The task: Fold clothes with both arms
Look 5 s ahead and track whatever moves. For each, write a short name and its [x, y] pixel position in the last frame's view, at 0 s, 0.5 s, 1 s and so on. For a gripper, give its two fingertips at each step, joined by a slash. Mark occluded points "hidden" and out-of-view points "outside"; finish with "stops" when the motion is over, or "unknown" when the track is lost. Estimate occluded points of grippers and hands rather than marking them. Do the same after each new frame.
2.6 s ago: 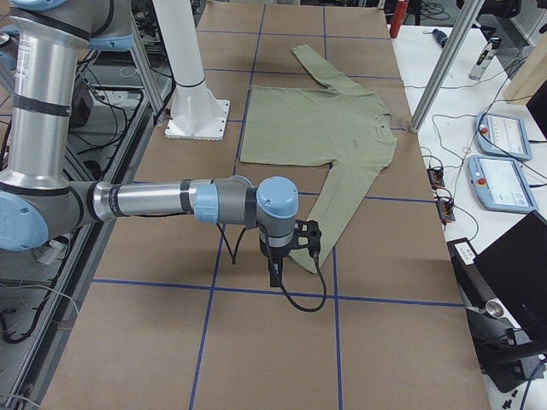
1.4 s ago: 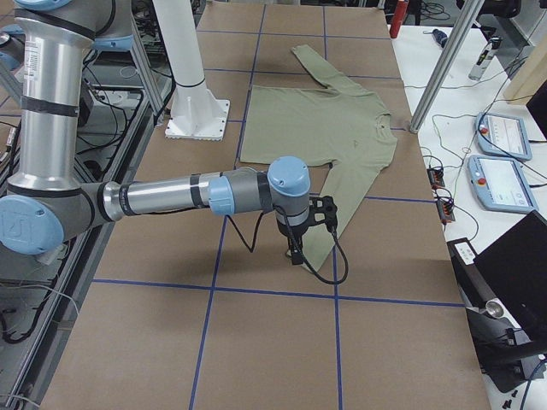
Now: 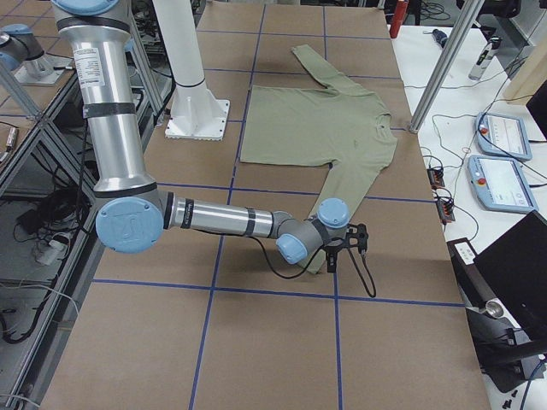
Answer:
olive green long-sleeve shirt: [323, 140] [323, 140] [323, 140] [323, 139] [323, 137] [323, 135] [323, 131] [321, 127] [320, 124] stops
robot's right gripper: [332, 244]/[332, 267] [317, 254]/[317, 276] [315, 258]/[315, 274] [318, 261]/[318, 261] [325, 236]/[325, 236] [339, 178]/[339, 178] [354, 123]/[354, 123] [373, 84]/[372, 84] [361, 77]/[361, 78] [345, 79]/[345, 79] [346, 76]/[346, 77]

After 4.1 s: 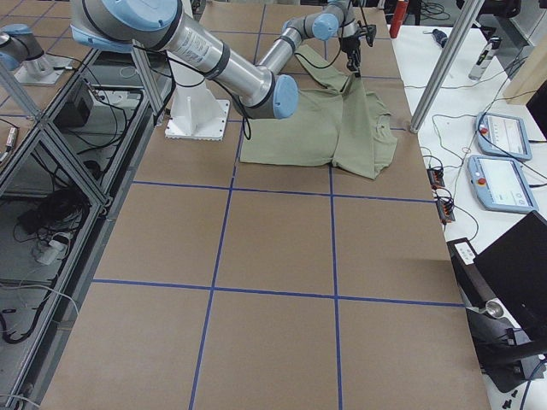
robot's left gripper: outside outside outside outside outside [332, 13]/[327, 20] [317, 30]/[314, 36] [310, 41]/[308, 45] [308, 44]/[306, 48] [306, 46]/[305, 50] [306, 49]/[305, 50]
robot's right gripper: [358, 77]/[358, 78] [344, 79]/[344, 79] [347, 76]/[346, 76] [350, 70]/[348, 78] [363, 76]/[362, 89] [372, 108]/[375, 123] [367, 138]/[373, 154] stops

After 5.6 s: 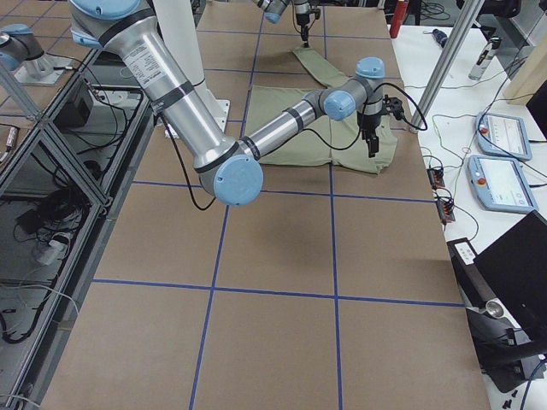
robot's left gripper: [307, 49]/[306, 49] [313, 47]/[313, 48] [333, 46]/[333, 46] [352, 53]/[352, 53] [354, 84]/[355, 84] [344, 109]/[344, 109] [334, 125]/[334, 126] [331, 132]/[330, 133] [328, 128]/[327, 134] [333, 109]/[331, 117] [329, 86]/[328, 92]
robot's right gripper: [365, 141]/[371, 157] [361, 148]/[368, 165] [363, 159]/[371, 177] [364, 168]/[373, 187] [365, 170]/[373, 189] [364, 170]/[373, 189] [364, 170]/[373, 189] [364, 170]/[373, 189] [364, 170]/[373, 189] [358, 165]/[364, 184] [331, 144]/[332, 163]

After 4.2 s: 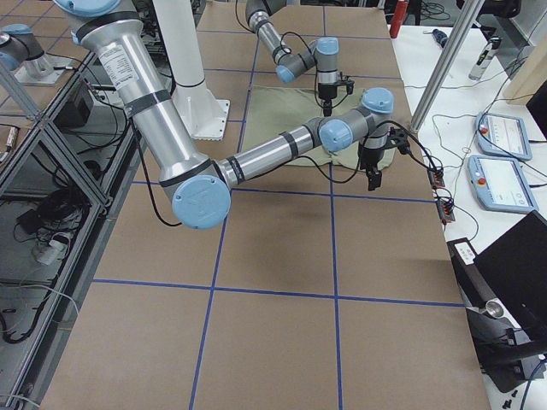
robot's left gripper: [329, 122]/[328, 129] [334, 100]/[332, 107] [322, 76]/[320, 81] [305, 64]/[302, 68] [291, 62]/[288, 66] [277, 73]/[276, 77] [262, 83]/[263, 87] [257, 86]/[257, 90] stops
robot's right gripper: [363, 170]/[371, 189] [350, 157]/[354, 176] [314, 139]/[313, 157] [280, 138]/[276, 156] [266, 145]/[260, 163] [262, 147]/[253, 163] stops

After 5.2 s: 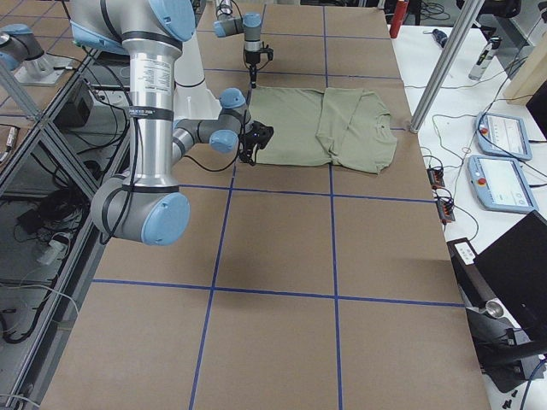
olive green long-sleeve shirt: [318, 128] [318, 127] [317, 127] [317, 126] [317, 126] [317, 126] [317, 126] [317, 126] [312, 125] [304, 122] [296, 120]
robot's left gripper: [254, 89]/[254, 90] [254, 87]/[254, 87] [256, 81]/[256, 81] [258, 80]/[258, 80] [258, 80]/[258, 80] [258, 79]/[258, 80] [258, 79]/[258, 79] [258, 79]/[258, 80] [256, 77]/[256, 78] [243, 53]/[243, 53] [237, 38]/[237, 39]
robot's right gripper: [263, 147]/[252, 163] [262, 150]/[252, 164] [257, 151]/[246, 165] [251, 150]/[242, 162] [249, 152]/[241, 163] [247, 155]/[241, 164] [247, 156]/[242, 163] [243, 162]/[242, 162] [239, 151]/[239, 152] [228, 122]/[227, 122] [223, 103]/[223, 103]

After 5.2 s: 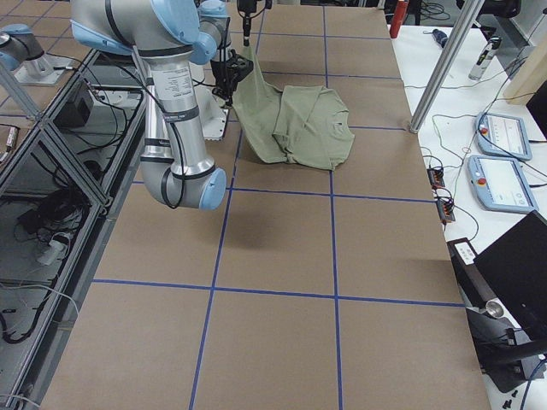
olive green long-sleeve shirt: [293, 119] [299, 123] [305, 127] [310, 129] stops
robot's left gripper: [247, 47]/[247, 47] [291, 57]/[291, 57] [320, 69]/[320, 69] [333, 83]/[333, 83] [336, 87]/[336, 87] [337, 87]/[337, 87] [330, 78]/[329, 85] [308, 69]/[306, 75] [290, 81]/[288, 87] [288, 87]/[288, 92] [288, 91]/[288, 92]
robot's right gripper: [230, 106]/[230, 106] [275, 120]/[274, 121] [307, 134]/[307, 134] [335, 146]/[335, 147] [348, 157]/[347, 158] [350, 159]/[349, 161] [357, 151]/[353, 162] stops

